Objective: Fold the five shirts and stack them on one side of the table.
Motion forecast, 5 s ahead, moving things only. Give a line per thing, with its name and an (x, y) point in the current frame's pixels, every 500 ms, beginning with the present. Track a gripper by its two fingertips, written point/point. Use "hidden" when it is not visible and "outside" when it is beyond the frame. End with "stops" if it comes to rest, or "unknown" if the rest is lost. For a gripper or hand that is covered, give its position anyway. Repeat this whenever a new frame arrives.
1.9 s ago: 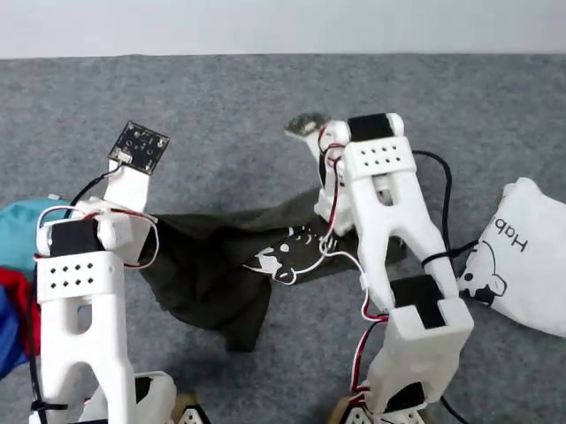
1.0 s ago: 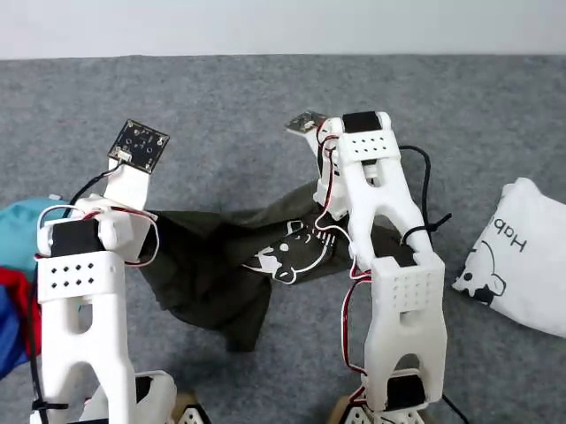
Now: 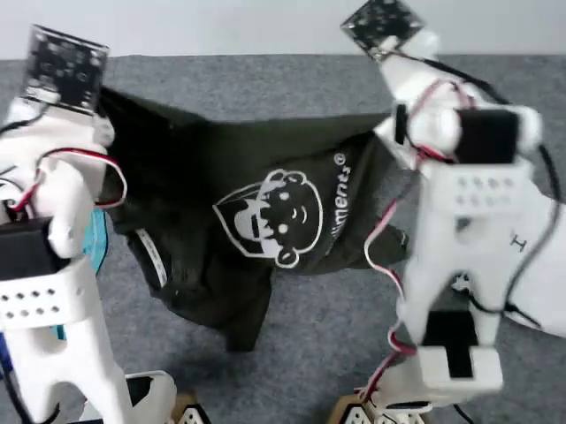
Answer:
dark olive green T-shirt: (242, 202) (221, 176) (236, 219) (240, 246) (224, 204) (221, 223) (244, 242) (255, 249) (251, 213) (239, 184) (223, 167)
left gripper: (93, 102)/(97, 106) (9, 26)/(14, 30) outside outside outside outside (87, 92)/(92, 94) (131, 100)/(137, 102) (146, 51)/(151, 53) outside outside
right gripper: (395, 125)/(400, 121) (467, 132)/(473, 125) (554, 167)/(560, 160) (553, 166)/(559, 159) (530, 151)/(536, 144) (514, 151)/(520, 146) (417, 168)/(423, 164) (376, 153)/(381, 149) (368, 103)/(374, 99) (376, 77)/(382, 73) (392, 71)/(397, 67)

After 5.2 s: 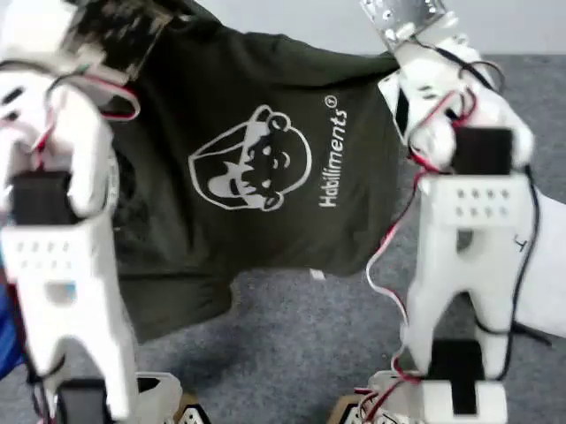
dark olive green T-shirt: (217, 160) (199, 134) (225, 231) (257, 237) (258, 213) (257, 198) (260, 236) (262, 252) (262, 255) stops
left gripper: outside outside outside (126, 63)/(131, 66) (124, 36)/(129, 39) (126, 38)/(131, 40) (139, 142)/(143, 146) (146, 233)/(149, 238) (152, 315)/(154, 319) (152, 315)/(155, 323) (147, 304)/(151, 323)
right gripper: (398, 69)/(403, 64) (451, 102)/(457, 96) (486, 145)/(493, 140) (405, 143)/(410, 139) (392, 110)/(397, 106) (392, 108)/(397, 103) (392, 163)/(398, 159) (396, 206)/(401, 202) (402, 231)/(407, 227) (408, 238)/(415, 232) (404, 236)/(419, 224)

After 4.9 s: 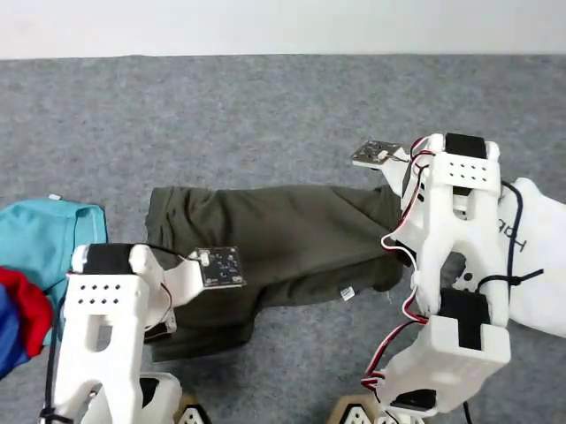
left gripper: (150, 310)/(153, 330) (135, 278)/(143, 296) (125, 243)/(139, 252) (141, 214)/(158, 215) (131, 197)/(145, 196) (78, 151)/(93, 150) outside outside outside outside outside
right gripper: (405, 240)/(419, 229) (402, 218)/(419, 207) (371, 192)/(389, 183) (357, 201)/(376, 193) (367, 196)/(386, 188) (356, 171)/(375, 162) (311, 180)/(328, 169) (279, 225)/(292, 210) (253, 275)/(262, 258) (228, 325)/(233, 308) (216, 345)/(219, 330)

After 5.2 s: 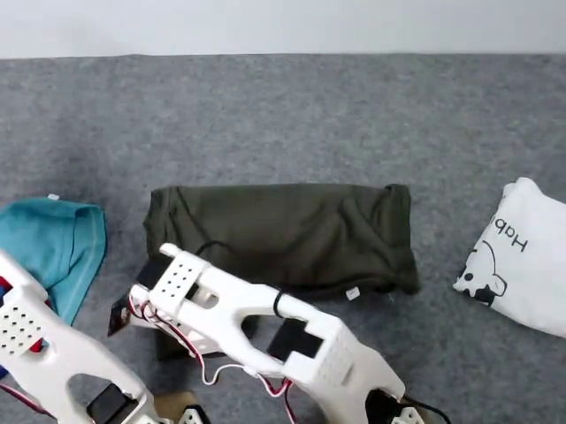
dark olive green T-shirt: (268, 254) (268, 261) (270, 259) (273, 255) (273, 254) (271, 257) (271, 257) (271, 257) (271, 256) (272, 255) (282, 246)
right gripper: (216, 345)/(218, 331) (215, 336)/(217, 328) (219, 313)/(221, 308) (224, 288)/(227, 282) (224, 283)/(228, 274) (215, 315)/(221, 299) (213, 320)/(218, 307) (212, 324)/(216, 315) (212, 320)/(215, 313) (214, 310)/(216, 305) (230, 262)/(233, 256)

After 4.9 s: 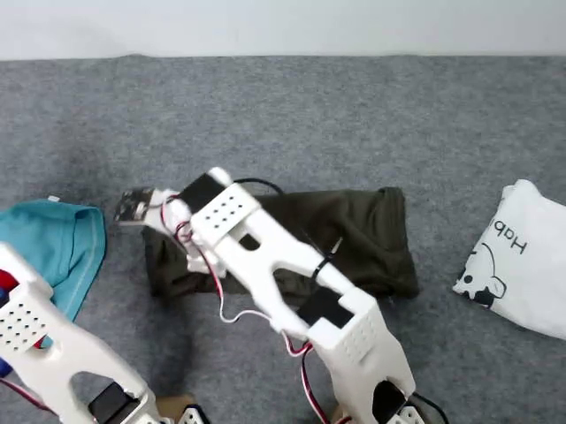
right gripper: (226, 265)/(229, 260) (246, 249)/(250, 242) (249, 227)/(259, 213) (225, 250)/(233, 236) (212, 261)/(219, 248) (245, 250)/(253, 238) (285, 239)/(294, 229) (321, 231)/(330, 222) (353, 224)/(363, 218) (385, 218)/(397, 213) (404, 208)/(415, 205)

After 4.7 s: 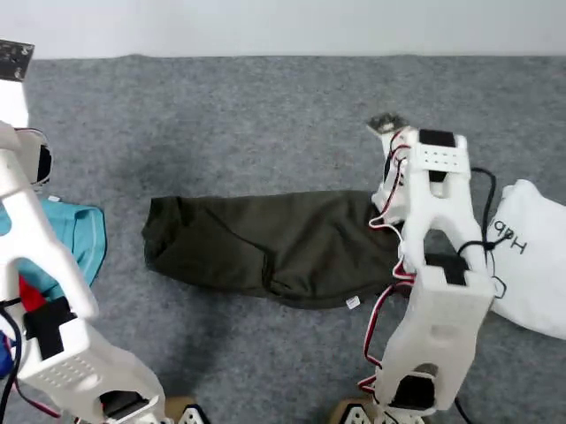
dark olive green T-shirt: (285, 246) (289, 237) (289, 237) (299, 237) (304, 236) (304, 236) (304, 236) (304, 236) (303, 236) (293, 237) (272, 238)
left gripper: (27, 186)/(34, 186) (27, 186)/(34, 186) (32, 185)/(39, 185) (33, 185)/(40, 185) (32, 184)/(40, 184) (48, 195)/(55, 196) (72, 233)/(79, 235) (79, 246)/(86, 248) (82, 251)/(89, 252) stops
right gripper: (392, 219)/(403, 216) (412, 201)/(424, 198) (397, 178)/(409, 174) (411, 188)/(422, 186) (417, 183)/(428, 180) (409, 174)/(424, 171) (403, 223)/(423, 217) (400, 240)/(422, 238) (400, 246)/(420, 247) (392, 243)/(399, 243) (348, 226)/(356, 224)

